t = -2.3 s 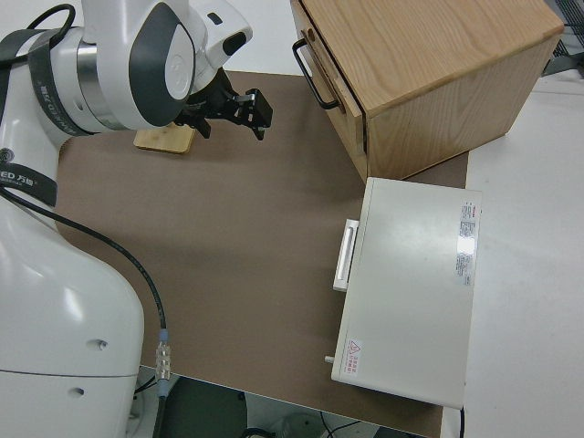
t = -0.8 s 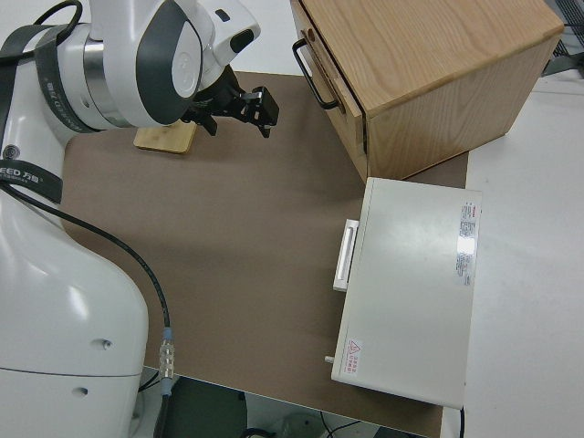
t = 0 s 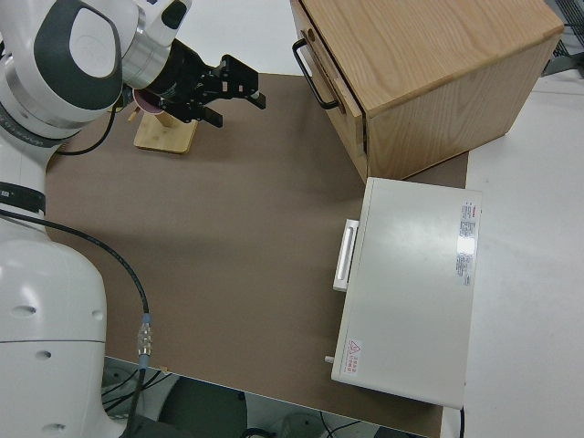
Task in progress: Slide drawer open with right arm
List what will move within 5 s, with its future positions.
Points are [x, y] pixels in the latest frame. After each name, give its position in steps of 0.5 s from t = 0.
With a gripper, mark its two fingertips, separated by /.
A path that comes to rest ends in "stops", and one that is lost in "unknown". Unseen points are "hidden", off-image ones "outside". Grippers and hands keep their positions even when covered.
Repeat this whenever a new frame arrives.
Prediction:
wooden drawer with black handle: [389, 57] [389, 57] [389, 57] [389, 57] [389, 57] [389, 57] [389, 57] [389, 57] [389, 57] [375, 62] [346, 75]
robot's right gripper: [264, 104]/[224, 122] [268, 87]/[245, 119] [268, 70]/[258, 107] [265, 60]/[265, 96] [263, 54]/[271, 88] [286, 45]/[294, 79] [302, 48]/[310, 80] [311, 51]/[316, 74] [319, 59]/[320, 65] [315, 60]/[316, 66] [279, 76]/[281, 82]

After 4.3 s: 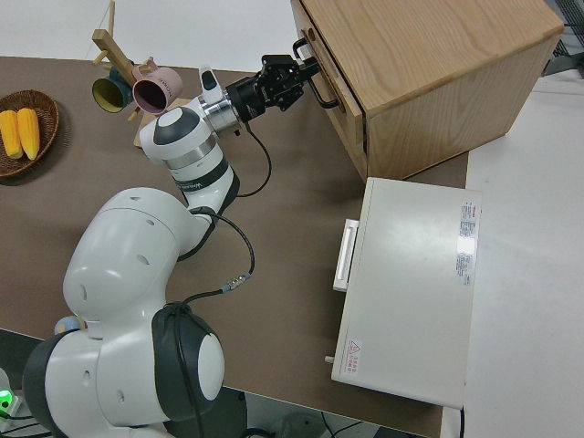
wooden drawer with black handle: [389, 57] [360, 69] [331, 81] [305, 92] [294, 99] [283, 105] [276, 109] stops
small green box: hidden hidden hidden [273, 121] [262, 127] [251, 133] [245, 137] stops
robot's right gripper: [319, 59]/[320, 65] [300, 67]/[301, 73] [258, 86]/[260, 92] [224, 100]/[227, 106] [200, 113]/[203, 118] [197, 115]/[200, 120] [178, 106]/[193, 131] [173, 106]/[190, 133] [152, 113]/[165, 140] [146, 114]/[138, 138] [176, 119]/[146, 130]

